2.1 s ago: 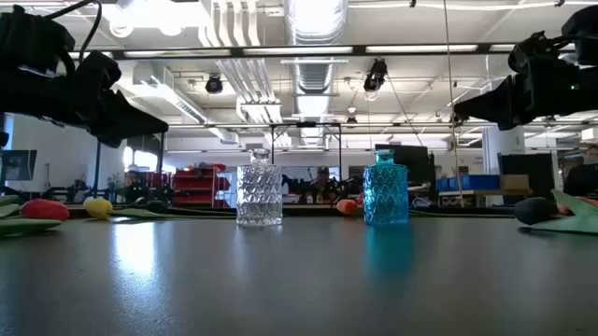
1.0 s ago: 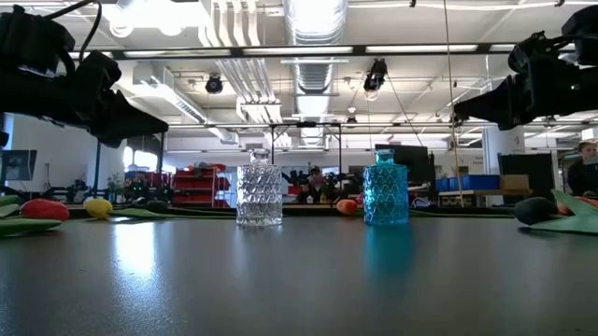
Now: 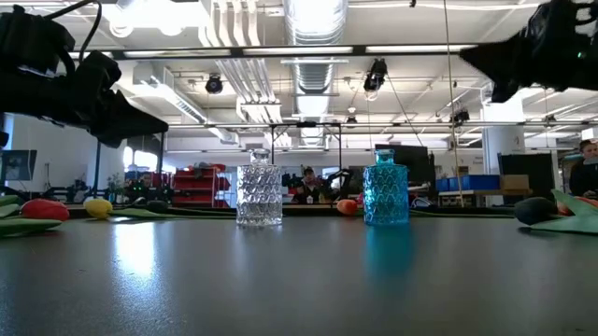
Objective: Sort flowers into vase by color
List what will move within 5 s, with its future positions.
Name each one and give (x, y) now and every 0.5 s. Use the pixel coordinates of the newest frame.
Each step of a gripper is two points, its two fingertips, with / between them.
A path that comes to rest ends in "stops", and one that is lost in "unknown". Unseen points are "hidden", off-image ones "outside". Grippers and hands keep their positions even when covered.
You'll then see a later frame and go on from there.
orange tulip: (402, 209) (402, 209) (402, 209) (402, 209) (402, 209) (402, 209) (402, 209) (402, 209) (402, 209) (401, 207) (383, 166)
left gripper: (168, 126)/(166, 130) (168, 126)/(166, 130) (168, 124)/(167, 128) (169, 120)/(167, 124) (170, 116)/(168, 119) (171, 111)/(169, 115) (172, 110)/(170, 114) (174, 118)/(172, 122) (176, 124)/(174, 128) (180, 122)/(178, 126) (186, 102)/(184, 105)
right gripper: (459, 52)/(461, 56) (431, 80)/(434, 85) (411, 111)/(415, 115) (402, 147)/(406, 149) (392, 183)/(396, 183) (389, 195)/(393, 194) (389, 193)/(393, 191) (388, 204)/(392, 201) (388, 212)/(391, 209) (387, 209)/(389, 207) (359, 156)/(362, 156)

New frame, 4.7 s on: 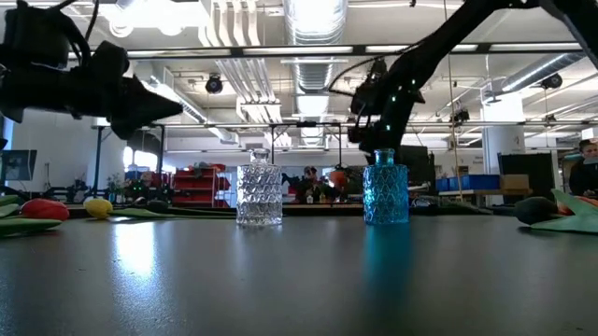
orange tulip: (399, 192) (373, 148) (335, 93) (279, 23) (271, 37) (263, 51) (257, 78) (253, 103) (250, 106) (248, 110) (248, 111)
left gripper: (183, 107)/(181, 111) (188, 98)/(187, 102) (194, 90)/(192, 94) (201, 85)/(199, 89) (202, 86)/(200, 90) (203, 87)/(201, 91) (203, 88)/(201, 92) (203, 89)/(201, 93) (204, 93)/(202, 97) (204, 97)/(203, 101) (206, 102)/(204, 105)
right gripper: (377, 189)/(380, 189) (347, 133)/(350, 135) (313, 71)/(316, 74) (274, 0)/(277, 3) (267, 7)/(270, 10) (261, 14)/(263, 17) (252, 44)/(255, 48) (254, 76)/(257, 79) (298, 86)/(306, 91) (342, 97)/(354, 103) (422, 137)/(441, 140)

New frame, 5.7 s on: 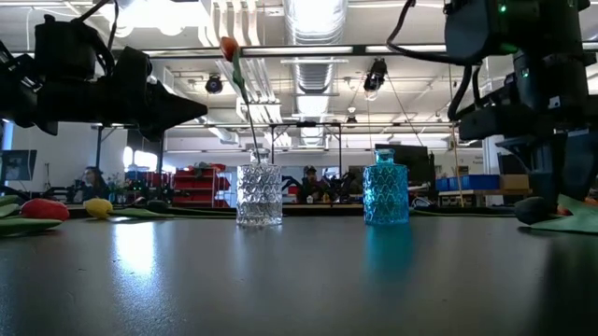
black tulip: (574, 214) (574, 215) (562, 216) (493, 149) (424, 83) (382, 43) (374, 44) (366, 44) (365, 44) (365, 61) (373, 88)
right gripper: (546, 204)/(577, 202) (559, 219)/(581, 216) (548, 216)/(555, 215) (482, 133)/(487, 132) (416, 50)/(420, 50) (376, 0)/(379, 0) outside outside outside (354, 12)/(358, 14) (366, 47)/(371, 50)

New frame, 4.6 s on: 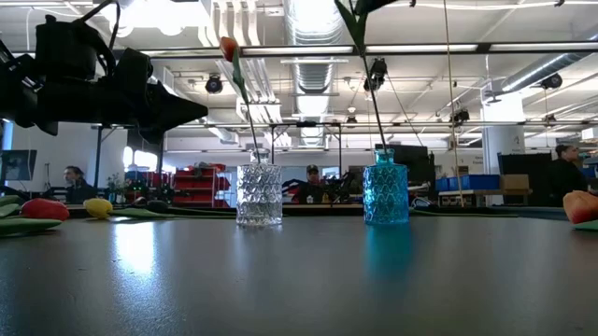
black tulip: (365, 65) (375, 93) (368, 101) (361, 105) stops
left gripper: (207, 109)/(206, 113) (207, 109)/(206, 113) (207, 109)/(206, 113) (208, 105)/(206, 109) (208, 110)/(206, 114) (209, 126)/(207, 130) (210, 142)/(207, 146) (191, 163)/(186, 165) (166, 172)/(157, 172) (156, 180)/(149, 177) (142, 209)/(138, 205)
right gripper: (354, 12)/(358, 14) (369, 56)/(374, 59) (350, 32)/(370, 75) (347, 15)/(360, 69) (359, 6)/(365, 65) (379, 61)/(384, 97) (399, 116)/(403, 129) (406, 130)/(409, 133) stops

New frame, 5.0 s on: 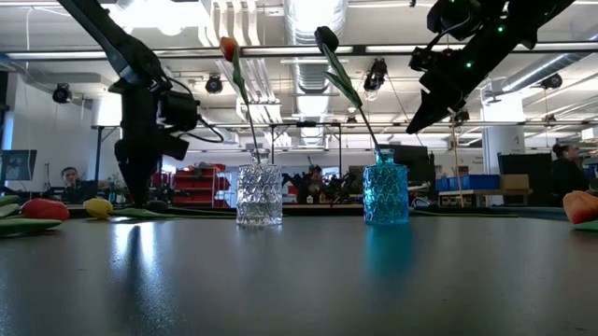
yellow tulip: (151, 213) (149, 214) (143, 193) (154, 123) (168, 54) (159, 43) (148, 60) (156, 54) (153, 54) (153, 49) (151, 49)
left gripper: (142, 209)/(138, 205) (145, 219)/(143, 217) (141, 195)/(138, 192) (152, 122)/(149, 120) (169, 53)/(167, 52) (159, 41)/(156, 40) (150, 60)/(148, 59) (168, 45)/(165, 45) (163, 49)/(161, 49) (166, 40)/(163, 40) (167, 41)/(164, 41)
right gripper: (406, 129)/(409, 133) (406, 129)/(409, 133) (406, 128)/(410, 131) (407, 121)/(411, 125) (398, 88)/(402, 92) (392, 70)/(395, 74) (368, 58)/(373, 63) (291, 37)/(295, 52) (211, 21)/(221, 25) (209, 13)/(206, 30) (203, 17)/(202, 31)

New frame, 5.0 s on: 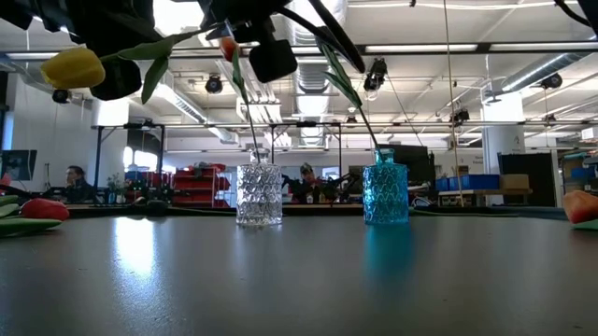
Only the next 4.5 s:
yellow tulip: (150, 49) (160, 34) (188, 8) (232, 11) (257, 20) (252, 29) (250, 53) (253, 71) (260, 82) (264, 92)
left gripper: (167, 41)/(164, 41) (160, 27)/(164, 32) (151, 6)/(165, 15) (158, 3)/(166, 9) (154, 17)/(163, 30) stops
right gripper: (203, 16)/(202, 31) (205, 26)/(207, 32) (215, 25)/(217, 31) (225, 24)/(228, 29) (242, 13)/(244, 18) (239, 17)/(241, 22) (237, 49)/(239, 53) (242, 70)/(245, 73) (244, 87)/(247, 90) (245, 92)/(248, 96)

